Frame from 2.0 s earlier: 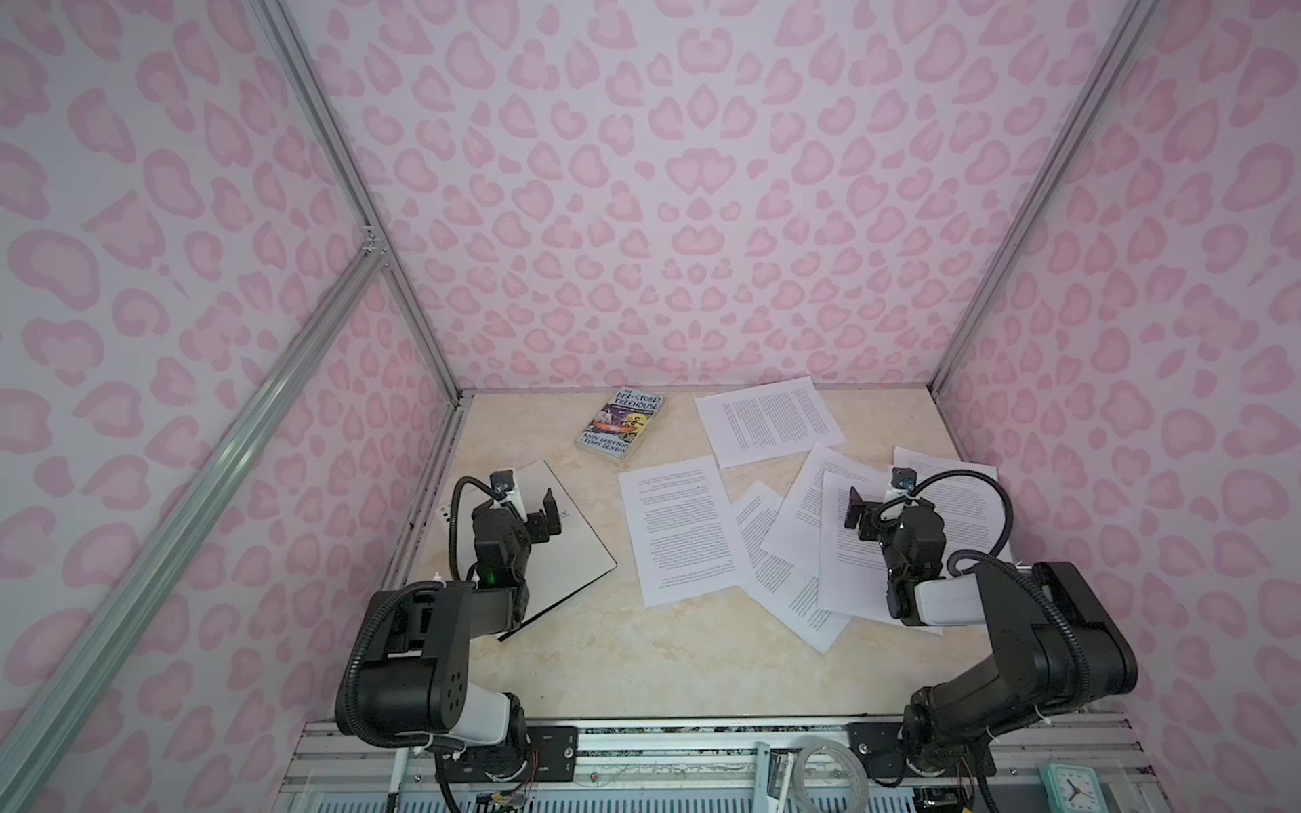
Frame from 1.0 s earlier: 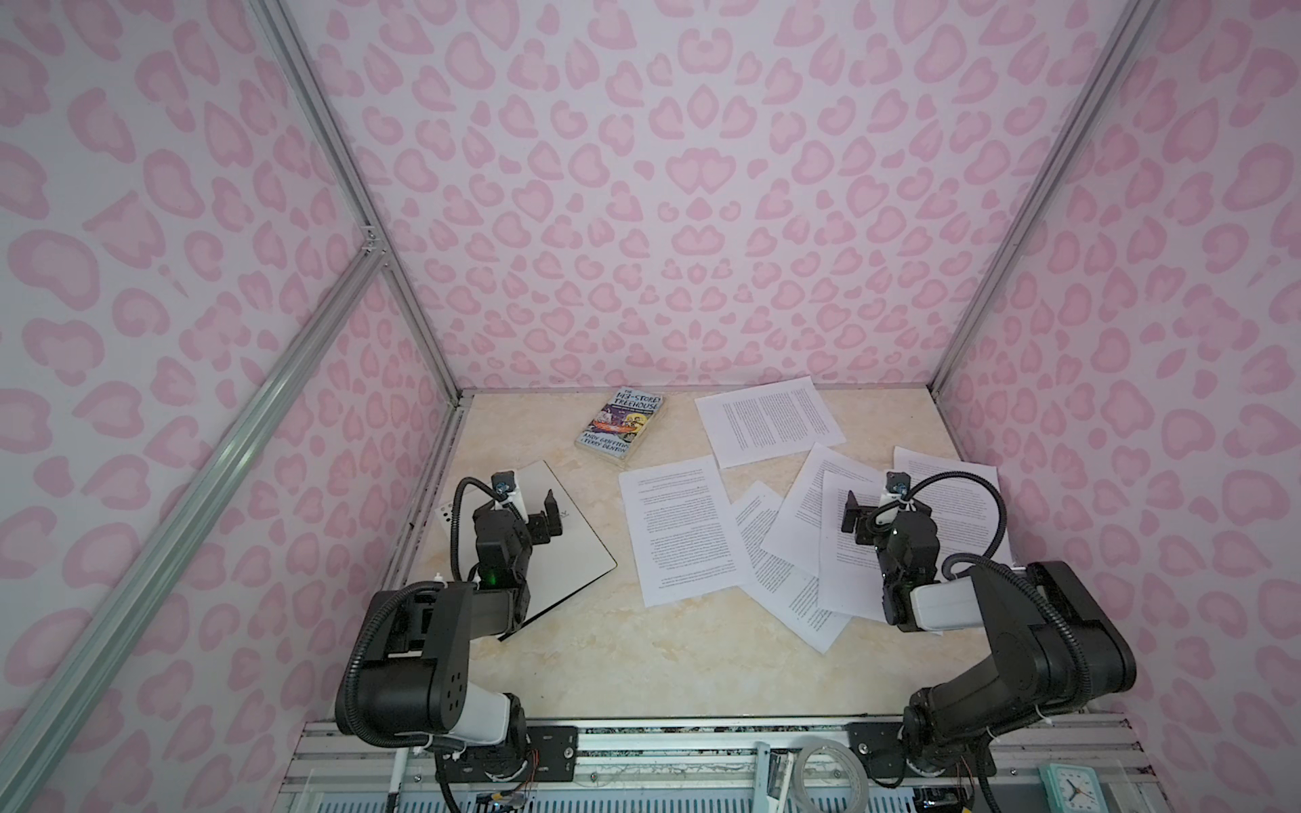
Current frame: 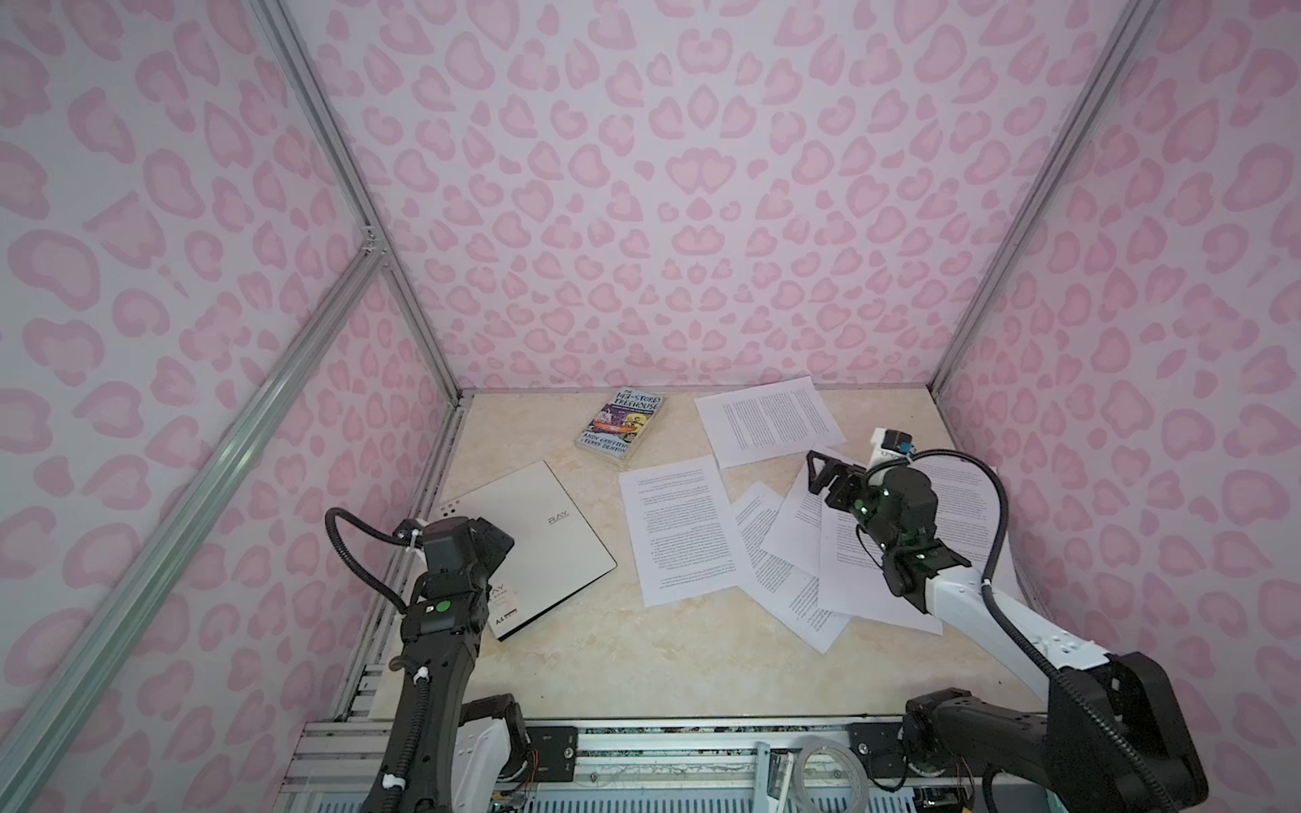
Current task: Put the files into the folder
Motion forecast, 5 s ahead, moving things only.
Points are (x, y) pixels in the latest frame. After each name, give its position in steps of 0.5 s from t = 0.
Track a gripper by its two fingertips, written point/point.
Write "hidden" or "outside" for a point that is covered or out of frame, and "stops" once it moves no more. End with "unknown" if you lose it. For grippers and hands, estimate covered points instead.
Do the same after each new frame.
white folder with black interior: (524, 547) (529, 544) (533, 541) (537, 539) (560, 539) (579, 539) stops
robot's left gripper: (453, 570)/(489, 526) (455, 614)/(476, 564) (457, 590)/(476, 543) (483, 561)/(504, 521) (511, 543)/(536, 509) (499, 552)/(526, 516) (565, 610)/(580, 572) (574, 618)/(589, 576) (577, 607)/(588, 568) (577, 602)/(586, 563) (578, 596)/(588, 558)
robot's right gripper: (808, 453)/(848, 466) (694, 467)/(734, 469) (610, 509)/(646, 499) (582, 538)/(616, 523) (599, 547)/(633, 536) (647, 548)/(681, 538) stops

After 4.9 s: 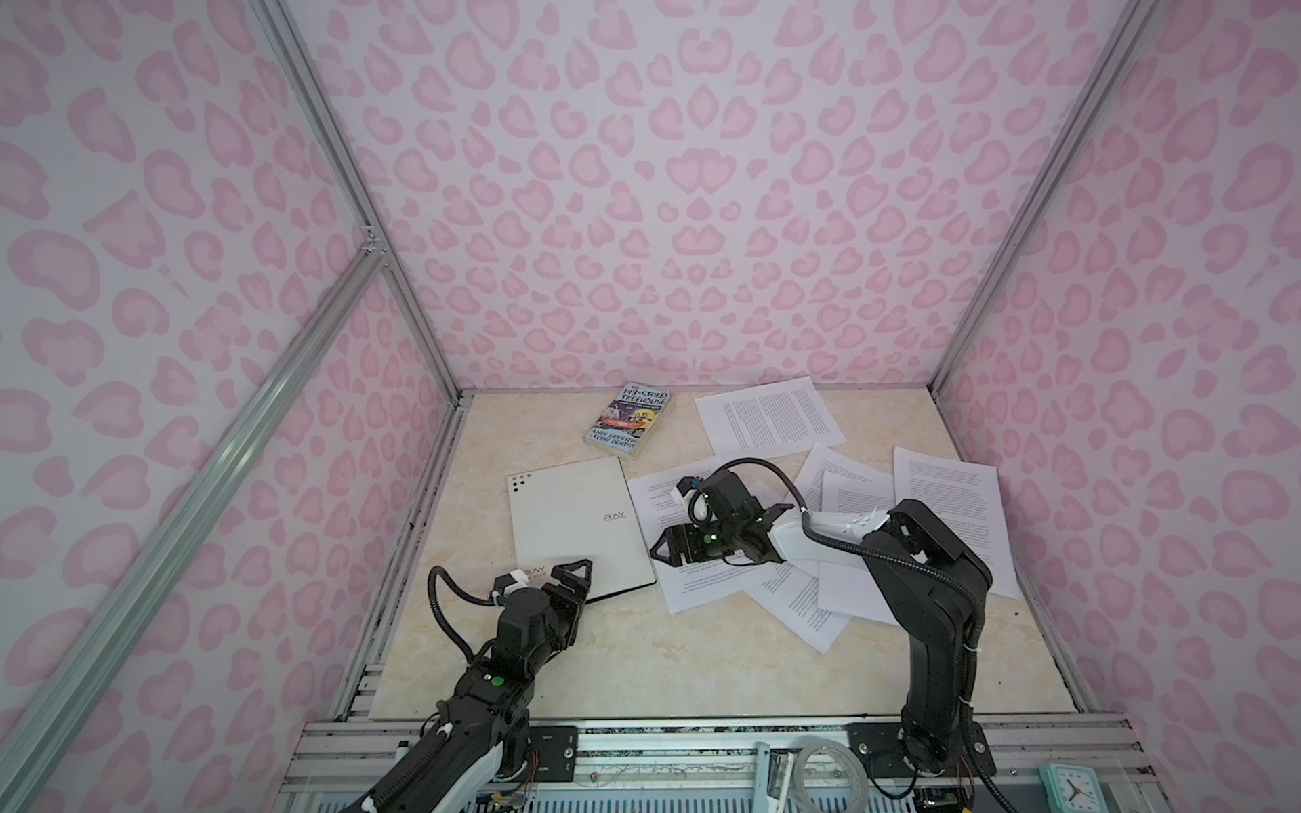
white folder with black interior: (579, 539) (579, 533) (579, 533) (581, 533) (586, 533) (617, 530) (661, 524) (659, 525) (625, 527) (604, 528) (604, 528)
printed paper sheet: (701, 533) (701, 533) (701, 533) (703, 533) (707, 533) (733, 535) (774, 535) (789, 535) stops
robot's left gripper: (578, 599)/(589, 561) (577, 592)/(587, 556) (577, 592)/(587, 556) (577, 592)/(587, 556) (568, 588)/(581, 557) (554, 602)/(580, 571) (548, 587)/(585, 560) (546, 571)/(586, 547) (487, 539)/(530, 515) (512, 557)/(558, 531) (550, 557)/(585, 526)
robot's right gripper: (651, 553)/(680, 548) (631, 548)/(659, 542) (620, 549)/(643, 550) (627, 543)/(636, 545) (642, 549)/(643, 550) (664, 548)/(664, 548) (721, 533)/(722, 533) (672, 518)/(689, 517) (487, 506)/(526, 488) (567, 546)/(607, 525) (630, 519)/(658, 513)

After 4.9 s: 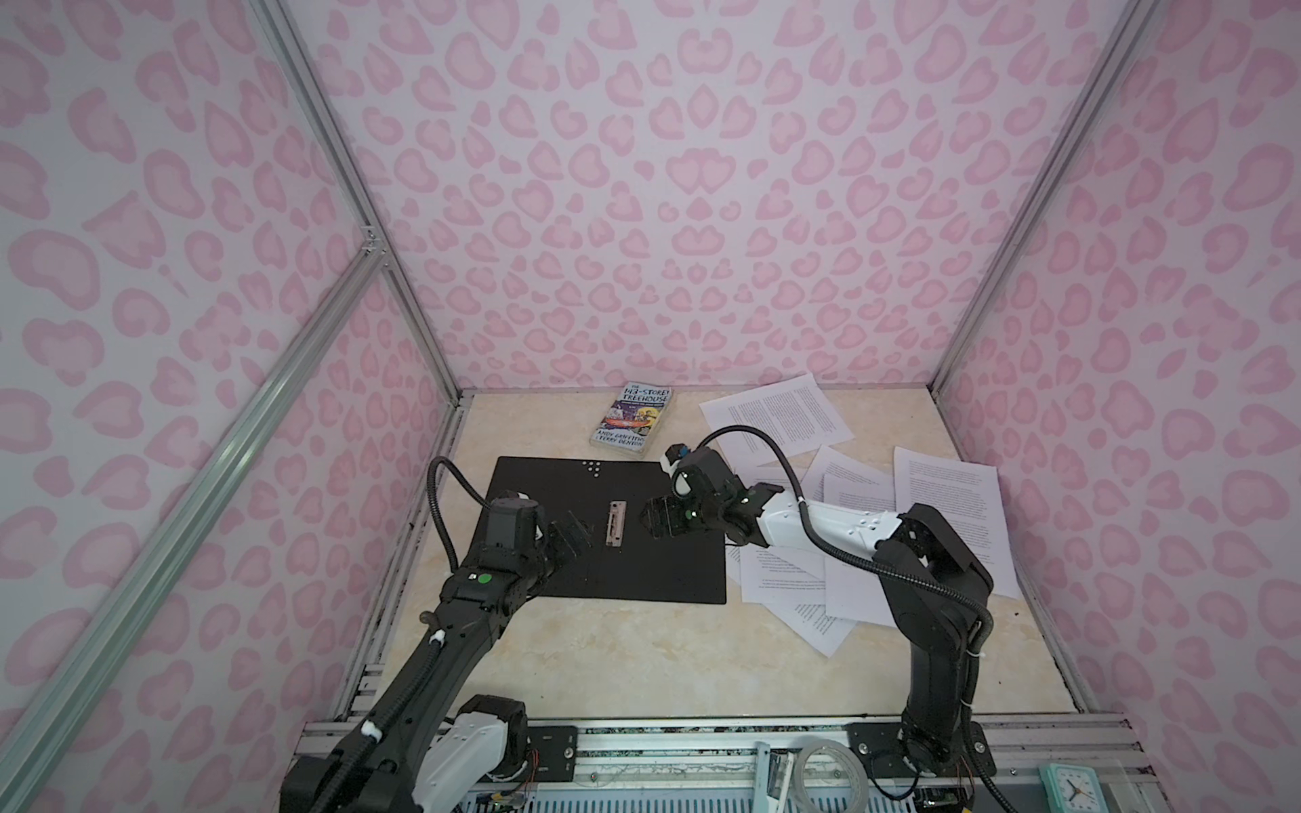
robot's right gripper: (638, 519)/(673, 511) (600, 536)/(616, 534) (597, 541)/(611, 541) (602, 541)/(608, 542) (613, 543)/(614, 543) (617, 541)/(620, 541) (622, 547)/(636, 545) (622, 525)/(641, 525) (607, 504)/(621, 506) (614, 509)/(630, 510) (613, 516)/(625, 517)

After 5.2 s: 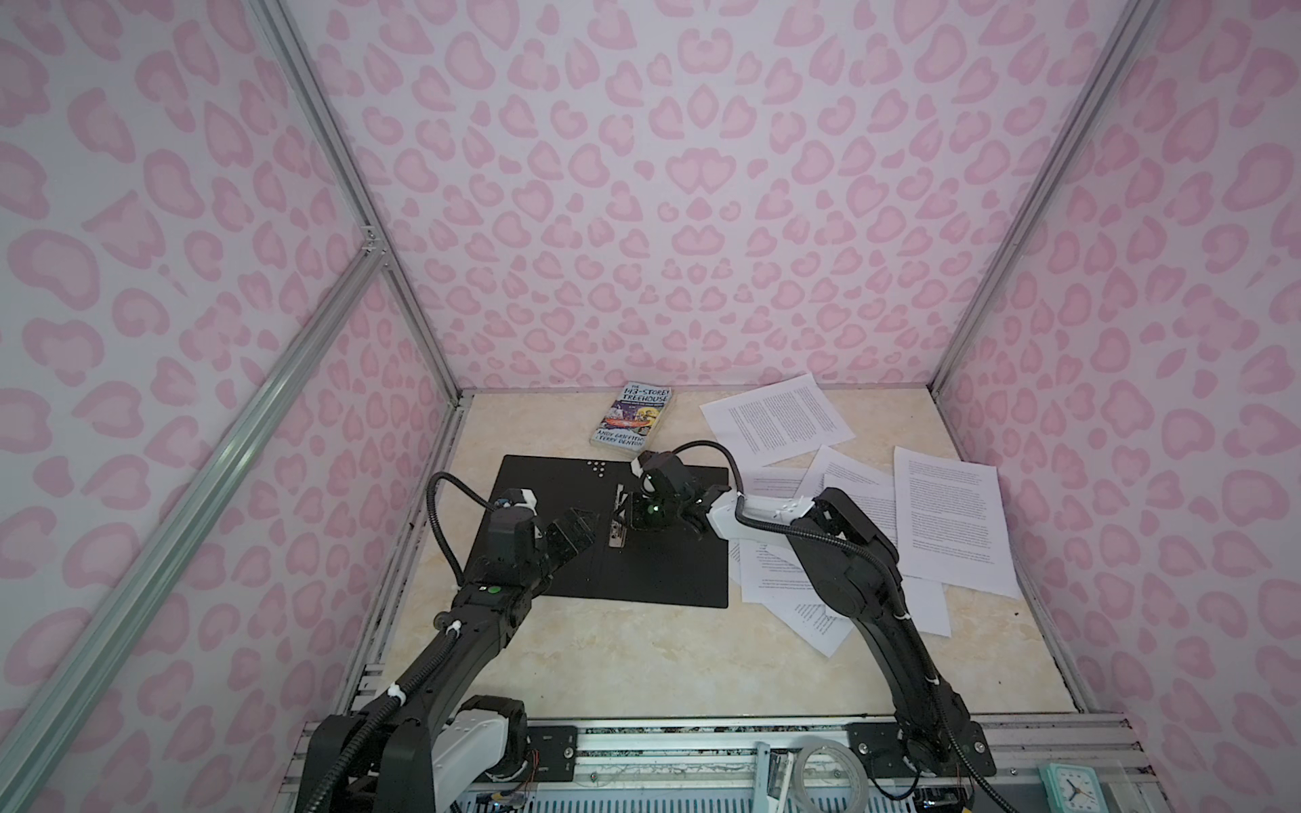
white folder with black interior: (608, 530) (604, 537) (610, 550) (628, 555) stops
robot's left gripper: (560, 540)/(594, 514) (560, 538)/(593, 512) (561, 537)/(594, 512) (565, 541)/(599, 516) (567, 542)/(600, 517) (568, 542)/(601, 517) (567, 541)/(601, 517) (567, 536)/(601, 513) (631, 539)/(667, 531) (786, 566)/(823, 570) (827, 587)/(864, 587)
robot's right gripper: (614, 515)/(622, 516) (613, 522)/(616, 522) (624, 544)/(625, 545) (642, 549)/(647, 552) (638, 527)/(651, 532) (634, 556)/(645, 556) (621, 529)/(632, 529) (624, 475)/(649, 473) (780, 497)/(828, 500) (851, 563)/(884, 588) (857, 561)/(885, 590)

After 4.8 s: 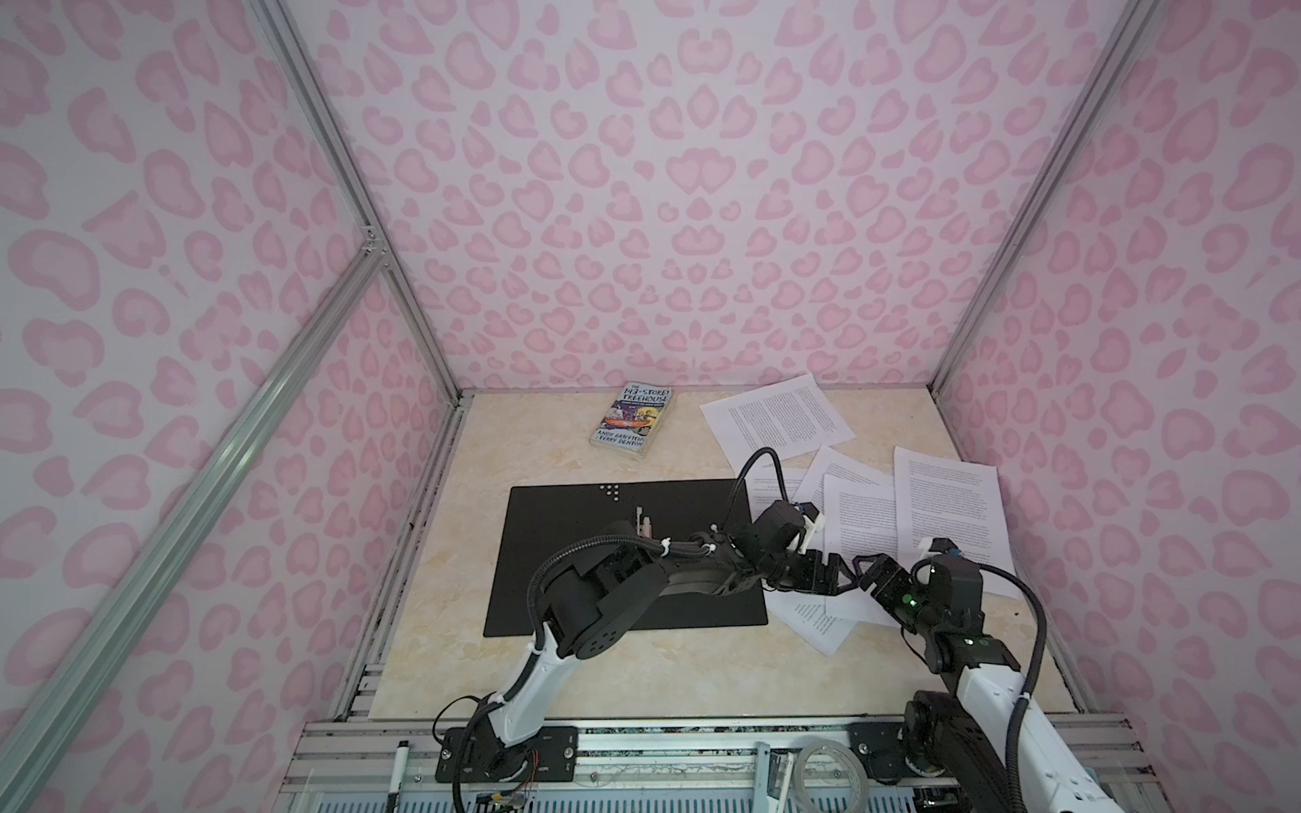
printed paper sheet: (882, 553) (882, 553) (884, 553) (809, 536) (733, 519) (661, 516) (644, 526) (646, 523) (646, 522) (658, 521) (696, 533)
robot's left gripper: (823, 581)/(860, 583) (830, 586)/(864, 586) (845, 586)/(863, 582) (838, 579)/(838, 578) (751, 518)/(752, 518) (627, 564)/(627, 563) (608, 579)/(609, 579) (615, 572)/(615, 572) (615, 572)/(616, 571) (601, 578)/(621, 573) (558, 558)/(604, 548)
robot's right gripper: (856, 560)/(886, 587) (867, 554)/(894, 583) (868, 555)/(895, 584) (870, 549)/(898, 575) (844, 550)/(878, 571) (781, 555)/(819, 560) (701, 530)/(736, 529) (675, 544)/(703, 545) (679, 533)/(692, 535) (688, 534)/(689, 534) (741, 556)/(741, 556)

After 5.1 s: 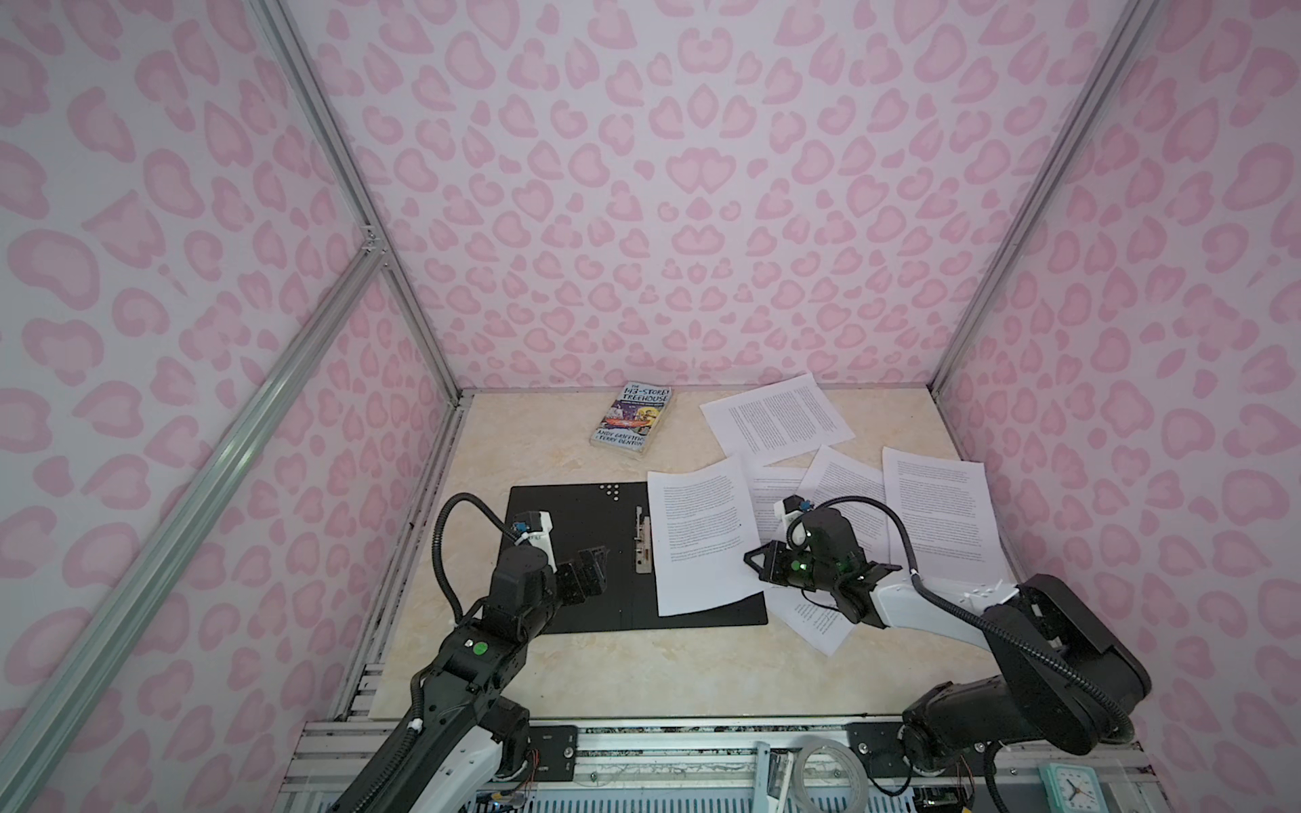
robot's left gripper: (557, 559)/(603, 549) (560, 564)/(606, 552) (559, 565)/(606, 553) (559, 565)/(606, 553) (559, 565)/(606, 553) (559, 566)/(606, 554) (559, 566)/(606, 554) (560, 566)/(606, 554) (560, 566)/(607, 554) (594, 563)/(635, 555) (737, 537)/(779, 542)
robot's right gripper: (745, 557)/(746, 557) (738, 560)/(739, 560) (732, 564)/(733, 565) (727, 568)/(728, 568) (726, 567)/(727, 567) (726, 568)/(727, 568) (717, 566)/(733, 570) (725, 567)/(745, 574) (722, 562)/(751, 570) (782, 527)/(822, 541) (833, 540)/(869, 566)

